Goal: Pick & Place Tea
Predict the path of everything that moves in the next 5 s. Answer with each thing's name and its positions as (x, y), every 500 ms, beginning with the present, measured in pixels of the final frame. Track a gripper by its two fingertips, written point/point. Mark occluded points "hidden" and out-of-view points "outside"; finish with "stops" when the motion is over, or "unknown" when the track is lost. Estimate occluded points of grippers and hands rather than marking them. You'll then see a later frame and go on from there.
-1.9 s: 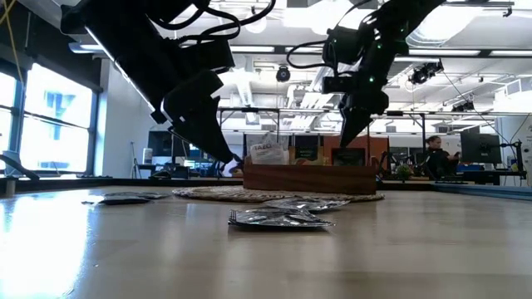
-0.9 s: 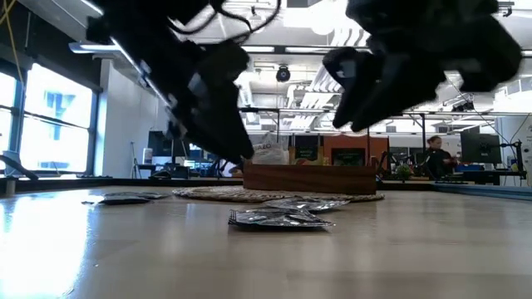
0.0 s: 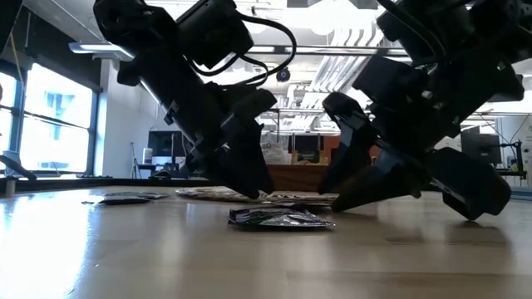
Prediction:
dark foil tea packet: (304, 206) (300, 204) (308, 208) (308, 208) (304, 206) (300, 201) (317, 165) (344, 121) (345, 132) (348, 149) (348, 159)
dark foil tea packet: (280, 218) (280, 218) (261, 218) (261, 218) (267, 219) stops
robot's left gripper: (255, 203)/(269, 198) (259, 205)/(273, 197) (259, 206)/(272, 198) (259, 206)/(272, 198) (262, 205)/(275, 196) (263, 205)/(275, 196) (264, 197)/(277, 186) (267, 193)/(280, 182) stops
robot's right gripper: (335, 211)/(321, 196) (316, 197)/(305, 183) (324, 193)/(314, 182) (342, 219)/(323, 201) (326, 222)/(317, 210) (318, 211)/(317, 210) (341, 163)/(341, 163) (345, 92)/(345, 92) (348, 129)/(348, 129) (353, 136)/(353, 136) (351, 145)/(351, 145)

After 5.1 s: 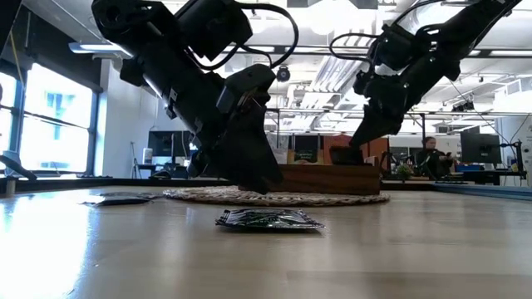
robot's right gripper: (351, 145)/(352, 146) (342, 131)/(342, 132) (356, 146)/(361, 146) (359, 184)/(366, 186) (368, 181)/(376, 185) (363, 179)/(371, 184) (354, 185)/(362, 191) (339, 177)/(346, 184) (330, 178)/(331, 178) (327, 126)/(327, 126) (340, 136)/(340, 136)

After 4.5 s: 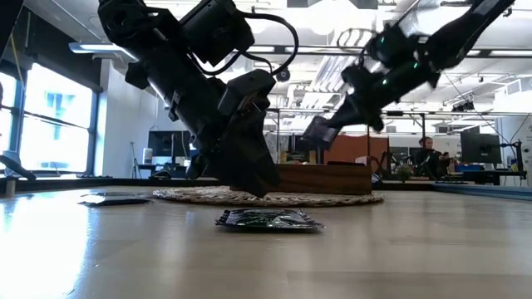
dark foil tea packet: (321, 133) (324, 141) (327, 149) (330, 158) (331, 154) (331, 158) (331, 160) (331, 164) hidden hidden hidden
robot's left gripper: (266, 195)/(278, 184) (267, 194)/(280, 183) (267, 194)/(280, 183) (267, 194)/(280, 182) (266, 195)/(279, 184) (266, 194)/(279, 183) (267, 194)/(279, 183) (266, 195)/(278, 184) (266, 195)/(278, 184) (254, 197)/(267, 187) (263, 190)/(277, 178)
robot's right gripper: (327, 126)/(327, 126) (340, 136)/(340, 136) (340, 145)/(340, 145) (339, 157)/(341, 157) (342, 143)/(348, 146) (321, 113)/(324, 112) (312, 138)/(309, 137) (320, 162)/(318, 162) (332, 165)/(330, 165) (329, 127)/(328, 127) (348, 155)/(346, 154)

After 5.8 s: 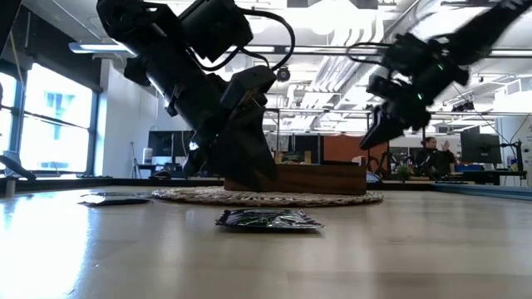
dark foil tea packet: (339, 165) (339, 165) (338, 165) (328, 166) stops
black and green tea packet: hidden hidden hidden hidden (333, 103) (352, 100) (370, 96) (385, 91) (387, 78) (384, 67) (374, 74)
wooden tea box: (295, 179) (294, 179) (293, 179) (283, 178) stops
robot's left gripper: (264, 190)/(277, 178) (280, 175)/(294, 160) (280, 175)/(294, 160) (269, 185)/(283, 173) (269, 185)/(282, 174) (275, 178)/(284, 161) (336, 109)/(345, 91) (350, 71)/(358, 63) (354, 66)/(361, 57) (358, 58)/(365, 49) (357, 59)/(362, 55)
robot's right gripper: (363, 147)/(361, 146) (368, 165)/(366, 161) (351, 174)/(350, 170) (335, 184)/(335, 183) (330, 114)/(330, 114) (347, 86)/(347, 86) (367, 100)/(366, 101) (377, 98)/(375, 99) (375, 87)/(374, 89) (372, 75)/(372, 75) (368, 69)/(367, 70)

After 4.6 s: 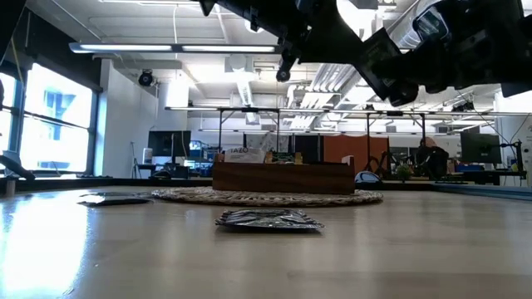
black and green tea packet: (383, 65) (372, 76) (354, 95) (322, 137) (321, 149) (321, 154) (323, 160) (325, 164) stops
robot's left gripper: (358, 58)/(366, 49) (357, 61)/(358, 60) (337, 84)/(337, 84) (309, 125)/(309, 125) (310, 143)/(310, 143) (311, 151)/(311, 151) (314, 148)/(315, 149) (316, 145)/(319, 148) (314, 127)/(319, 131) (251, 56)/(252, 57) (214, 27)/(214, 27)
robot's right gripper: (372, 70)/(371, 71) (369, 69)/(367, 71) (376, 129)/(373, 131) (374, 131)/(371, 133) (374, 130)/(371, 132) (374, 130)/(371, 132) (374, 130)/(371, 132) (374, 130)/(371, 132) (370, 128)/(368, 129) (325, 137)/(325, 137) (310, 150)/(310, 150)

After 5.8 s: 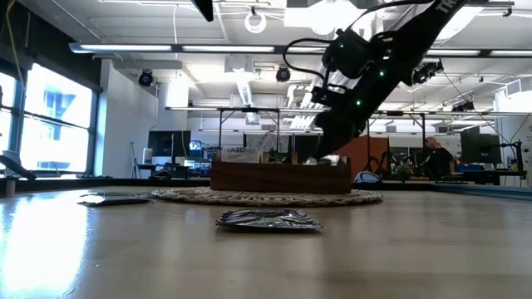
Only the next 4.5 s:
dark foil tea packet: (119, 195) (119, 195) (119, 195) (119, 195) (119, 195) (119, 195) (118, 195) (114, 196) (111, 193) (170, 145)
dark foil tea packet: (116, 201) (116, 201) (116, 201) (116, 201) (116, 201) (116, 201) (116, 201) (111, 202) (107, 203) (102, 205)
robot's left gripper: (212, 22)/(212, 22) (211, 22)/(211, 22) outside (145, 83)/(145, 83) (143, 127)/(141, 125) (118, 156)/(117, 156) (128, 174)/(119, 177) (125, 200)/(108, 209) (112, 209)/(110, 210) (169, 156)/(169, 156)
robot's right gripper: (316, 158)/(316, 158) (317, 98)/(317, 98) (331, 33)/(330, 33) (304, 69)/(304, 70) (303, 94)/(295, 99) (282, 97)/(278, 98) (272, 98)/(268, 100) (274, 98)/(269, 101) (275, 99)/(269, 102) (277, 90)/(266, 83)

